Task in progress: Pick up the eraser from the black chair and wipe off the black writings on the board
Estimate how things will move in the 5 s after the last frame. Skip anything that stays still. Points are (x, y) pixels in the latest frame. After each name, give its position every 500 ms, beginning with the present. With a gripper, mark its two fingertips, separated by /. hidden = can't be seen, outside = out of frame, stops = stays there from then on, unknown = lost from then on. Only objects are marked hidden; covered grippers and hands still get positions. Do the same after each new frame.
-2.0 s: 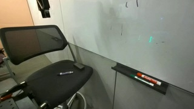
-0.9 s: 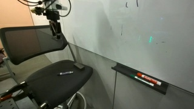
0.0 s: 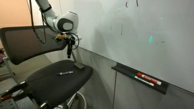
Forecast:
black whiteboard eraser: (79, 66) (79, 66) (79, 66) (79, 66) (79, 66) (79, 65) (77, 63) (76, 56) (78, 45) (89, 32) (103, 18)
gripper: (69, 58)/(70, 53) (67, 61)/(70, 56) (74, 65)/(78, 60) (76, 68)/(81, 63) (78, 68)/(82, 64) (79, 67)/(81, 65) (76, 66)/(79, 64) (76, 59)/(79, 57) (77, 47)/(80, 45) (89, 33)/(89, 31) (106, 21)/(103, 20)

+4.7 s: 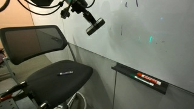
black whiteboard eraser: (95, 26) (110, 12) (119, 9) (128, 8) (137, 7) (146, 6) (132, 8) (123, 11) (132, 24) (122, 33) (114, 26)
gripper: (98, 28)/(95, 26) (113, 13)/(108, 12) (125, 8)/(118, 10) (131, 5)/(124, 7) (155, 3)/(145, 6) (160, 3)/(149, 5) (129, 10)/(121, 11) (125, 10)/(117, 12) (138, 23)/(129, 26) (124, 36)/(117, 38) (117, 26)/(111, 29)

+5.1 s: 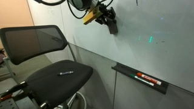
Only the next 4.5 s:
black whiteboard eraser: (112, 23) (119, 21) (126, 18) (116, 32) (92, 44) (77, 54) (63, 59) (59, 64) (57, 69) (54, 74)
gripper: (115, 23)/(109, 26) (118, 22)/(112, 25) (130, 17)/(123, 22) (120, 32)/(113, 35) (95, 44)/(89, 44) (81, 55)/(75, 54) (67, 62)/(61, 59) (57, 67)/(51, 63) (59, 68)/(51, 62) (68, 60)/(60, 54)

